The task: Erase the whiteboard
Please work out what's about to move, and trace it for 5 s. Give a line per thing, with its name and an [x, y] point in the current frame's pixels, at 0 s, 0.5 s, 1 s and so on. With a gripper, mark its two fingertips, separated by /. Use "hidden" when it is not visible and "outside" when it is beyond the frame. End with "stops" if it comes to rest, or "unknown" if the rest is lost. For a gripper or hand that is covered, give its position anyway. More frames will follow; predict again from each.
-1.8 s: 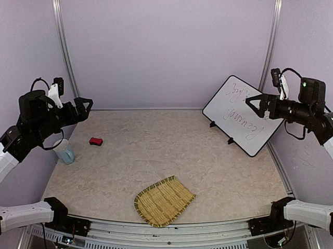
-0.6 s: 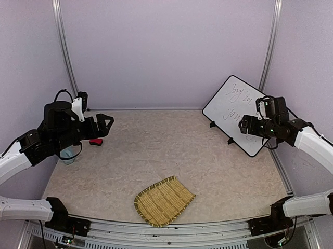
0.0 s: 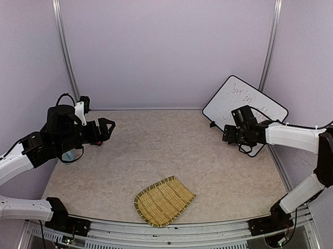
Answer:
whiteboard with handwriting: [245, 116] [245, 116] [245, 116] [245, 116] [245, 116] [245, 116] [245, 116] [244, 115] [243, 115] [239, 115] [228, 113]
robot's left gripper: [95, 127]/[114, 124] [99, 131]/[117, 128] [104, 134]/[123, 132] [105, 135]/[124, 133] [105, 135]/[124, 133] [105, 138]/[124, 137] [105, 140]/[124, 139] stops
robot's right gripper: [226, 133]/[243, 137] [224, 136]/[239, 140] [224, 137]/[237, 142] [224, 138]/[236, 142] [226, 138]/[236, 142] [228, 139]/[235, 143] [229, 139]/[232, 141] [230, 139]/[232, 140] [228, 140]/[230, 141] [226, 140]/[227, 141] [217, 140]/[219, 141]

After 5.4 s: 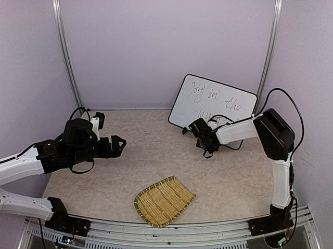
whiteboard with handwriting: [213, 111] [199, 113] [188, 115] [182, 119] [179, 124] [176, 127] stops
robot's left gripper: [106, 143]/[126, 142] [108, 144]/[127, 143] [108, 147]/[127, 146] [108, 147]/[127, 146] [108, 147]/[127, 145] [106, 146]/[126, 141] [98, 135]/[117, 126] [93, 131]/[110, 120] [91, 141]/[106, 129] [90, 143]/[103, 131] [89, 144]/[102, 133]
robot's right gripper: [209, 141]/[211, 141] [199, 144]/[201, 144] [190, 145]/[192, 145] [185, 151]/[187, 151] [180, 159]/[182, 160] [173, 162]/[180, 163] [162, 154]/[178, 153] [165, 135]/[188, 127] [186, 117]/[213, 108] [191, 121]/[217, 111] [195, 119]/[221, 110]

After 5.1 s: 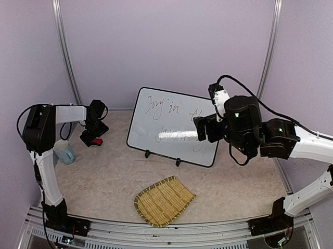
robot's left gripper: [90, 145]/[102, 134] [90, 144]/[102, 134] [90, 142]/[103, 132] [97, 136]/[110, 128] [91, 129]/[106, 122] [91, 135]/[107, 131] [91, 139]/[105, 135] [91, 139]/[103, 136] [93, 141]/[102, 138] stops
robot's right gripper: [195, 119]/[221, 110] [194, 119]/[220, 112] [192, 121]/[218, 113] [189, 123]/[215, 114] [188, 124]/[213, 115] [187, 124]/[213, 116] [188, 126]/[213, 118] [188, 127]/[214, 118] [188, 126]/[214, 118] [186, 129]/[211, 120] [184, 130]/[210, 121]

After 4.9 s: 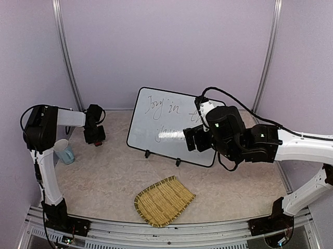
red and black eraser: [97, 141] [97, 141] [97, 141] [106, 134] [124, 119] [130, 115] [136, 116] [137, 121] [137, 126] [136, 127] [139, 129]
robot's left gripper: [94, 141]/[102, 139] [94, 141]/[101, 139] [96, 140]/[100, 139] [105, 127]/[109, 125] [123, 119]/[127, 118] [129, 115]/[133, 113] [136, 115]/[139, 113] [137, 122]/[140, 121] [137, 127]/[140, 127] stops
robot's right gripper: [185, 130]/[210, 121] [184, 132]/[209, 122] [184, 132]/[209, 122] [192, 126]/[217, 117] [218, 110]/[242, 107] [218, 115]/[242, 110] [221, 115]/[243, 112] [221, 113]/[239, 112] [220, 116]/[233, 117] [216, 115]/[224, 115] [215, 117]/[218, 117]

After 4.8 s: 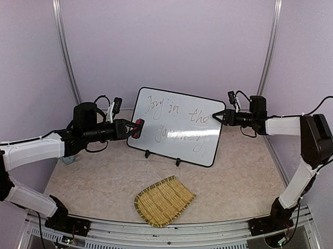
whiteboard with handwriting: [176, 127] [176, 127] [176, 128] [175, 128] [175, 129] [176, 131] [178, 132] [178, 133] [178, 133] [178, 133] [176, 132]
red and black eraser: [138, 129] [140, 130] [140, 119] [138, 107] [135, 104] [133, 108] [133, 110] [132, 110] [132, 112] [133, 113] [133, 114]
robot's left gripper: [137, 128]/[140, 127] [139, 130]/[142, 129] [141, 129]/[144, 128] [136, 106]/[139, 104] [132, 103]/[137, 103] [131, 105]/[135, 105] [131, 110]/[135, 110] [131, 109]/[135, 109] [131, 111]/[135, 111] [131, 113]/[135, 112] [132, 114]/[136, 114]
robot's right gripper: [214, 115]/[219, 115] [218, 120]/[219, 120] [215, 121]/[216, 121] [216, 124]/[216, 123] [215, 125]/[216, 124] [216, 126]/[218, 126] [218, 120]/[228, 118] [217, 105]/[224, 106] [209, 102]/[215, 103] [204, 108]/[207, 108] [202, 107]/[202, 107]

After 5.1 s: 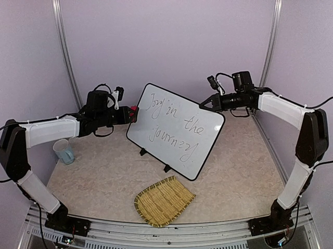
red and black eraser: [133, 114] [135, 106] [135, 103] [129, 112] [108, 142] stops
robot's left gripper: [132, 114]/[136, 113] [132, 102]/[137, 102] [133, 103]/[139, 102] [129, 106]/[135, 105] [128, 105]/[133, 104] [108, 123]/[117, 120] [103, 138]/[112, 133] [107, 139]/[116, 133] [104, 142]/[113, 136] stops
robot's right gripper: [200, 106]/[201, 106] [193, 105]/[193, 105] [186, 105]/[187, 105] [187, 104]/[188, 104] [188, 107]/[189, 106] [189, 106]/[190, 106] [190, 107]/[190, 106] stops

